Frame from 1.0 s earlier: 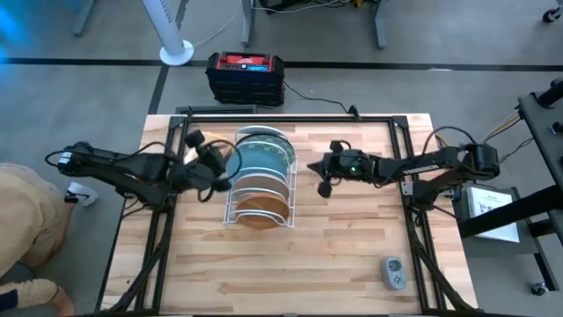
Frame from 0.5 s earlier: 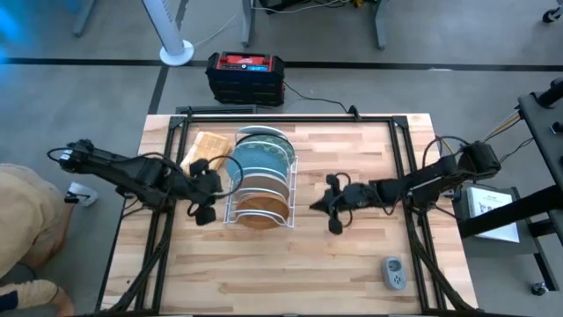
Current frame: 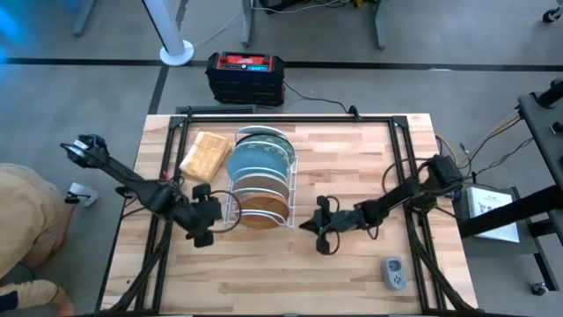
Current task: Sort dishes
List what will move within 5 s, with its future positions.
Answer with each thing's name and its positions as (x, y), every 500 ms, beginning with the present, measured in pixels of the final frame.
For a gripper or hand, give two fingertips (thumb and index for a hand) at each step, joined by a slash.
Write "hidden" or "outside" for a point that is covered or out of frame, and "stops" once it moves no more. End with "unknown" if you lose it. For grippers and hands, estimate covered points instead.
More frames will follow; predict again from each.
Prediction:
human hand: outside outside outside outside (91, 268)/(100, 269) (112, 239)/(120, 236) (112, 236)/(121, 234) (113, 237)/(121, 232) outside outside outside
robot's left gripper: (222, 218)/(222, 218) (221, 213)/(221, 213) (223, 211)/(223, 211) (228, 214)/(228, 214) (231, 216)/(231, 216) (235, 231)/(235, 231) (253, 218)/(253, 218) (234, 182)/(234, 182) (212, 166)/(212, 166) (205, 163)/(205, 163) (201, 150)/(201, 150)
robot's right gripper: (300, 227)/(300, 227) (293, 230)/(293, 230) (290, 230)/(290, 230) (291, 227)/(291, 227) (295, 221)/(295, 221) (304, 230)/(304, 230) (291, 208)/(291, 208) (304, 175)/(304, 175) (351, 160)/(351, 160) (373, 161)/(373, 161) (378, 170)/(378, 170)

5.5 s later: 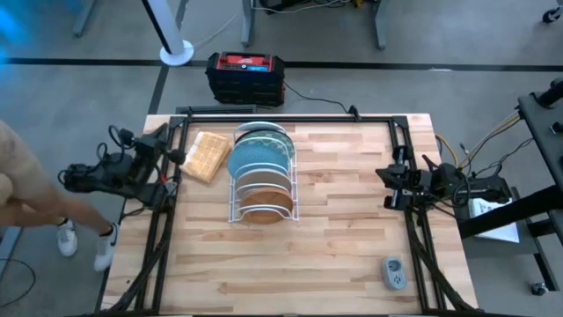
robot's left gripper: (168, 124)/(168, 124) (167, 118)/(167, 118) (167, 116)/(167, 116) (175, 117)/(175, 117) (177, 118)/(177, 118) (179, 119)/(179, 119) stops

